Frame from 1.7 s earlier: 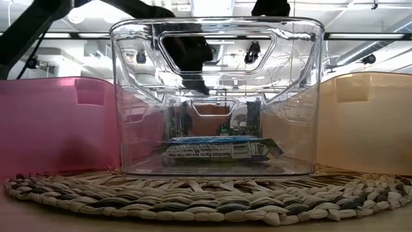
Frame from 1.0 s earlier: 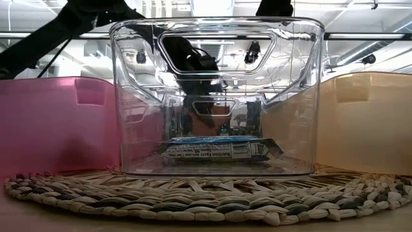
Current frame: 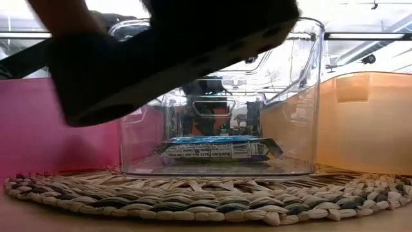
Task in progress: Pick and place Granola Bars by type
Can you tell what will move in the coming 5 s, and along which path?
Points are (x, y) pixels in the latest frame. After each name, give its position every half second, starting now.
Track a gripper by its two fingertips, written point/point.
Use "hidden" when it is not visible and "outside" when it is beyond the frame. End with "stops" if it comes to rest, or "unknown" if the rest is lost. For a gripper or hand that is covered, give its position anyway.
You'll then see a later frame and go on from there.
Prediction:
dark-wrapped granola bar: hidden hidden hidden hidden hidden hidden hidden (203, 121) (183, 83) (149, 59) (116, 57)
robot's left gripper: (216, 139)/(215, 140) (199, 145)/(197, 143) (209, 132)/(209, 130) (216, 131)/(215, 131) (209, 137)/(214, 137) (208, 146)/(216, 145) (209, 146)/(212, 145) (201, 127)/(203, 126) (184, 82)/(186, 80) (134, 49)/(132, 46) (83, 58)/(77, 53)
robot's right gripper: (264, 18)/(264, 19) (263, 17)/(263, 17) (260, 15)/(260, 15) (260, 15)/(260, 15) (260, 15)/(260, 15) (260, 15)/(260, 16) (260, 16)/(260, 16) (260, 16)/(260, 16) (258, 15)/(258, 15) (254, 13)/(254, 13) (251, 11)/(251, 11)

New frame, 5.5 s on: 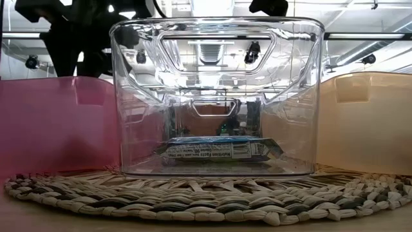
robot's left gripper: (79, 86)/(65, 78) (82, 90)/(65, 82) (85, 81)/(76, 76) (108, 45)/(108, 45) (135, 16)/(135, 16) outside outside outside (101, 3)/(101, 3) (100, 17)/(100, 17) (101, 39)/(101, 39)
robot's right gripper: (251, 11)/(251, 11) (251, 11)/(251, 11) (251, 11)/(251, 11) (251, 12)/(251, 12) (250, 11)/(250, 11) (243, 6)/(243, 6) (245, 17)/(245, 17) (276, 15)/(276, 15) (291, 21)/(291, 21) (298, 29)/(298, 29) (300, 43)/(300, 43)

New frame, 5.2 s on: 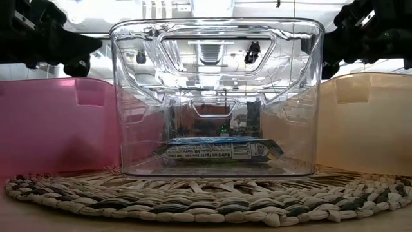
robot's left gripper: (101, 47)/(101, 47) (101, 54)/(101, 54) (101, 54)/(101, 54) (101, 54)/(101, 54) (101, 54)/(101, 54) (105, 58)/(105, 58) (104, 58)/(104, 58) (104, 58)/(104, 58) (103, 68)/(103, 68) (101, 74)/(101, 74) (100, 76)/(100, 76)
robot's right gripper: (301, 46)/(301, 46) (301, 49)/(301, 49) (305, 46)/(305, 46) (317, 41)/(317, 41) (324, 44)/(323, 44) (322, 53)/(322, 53) stops

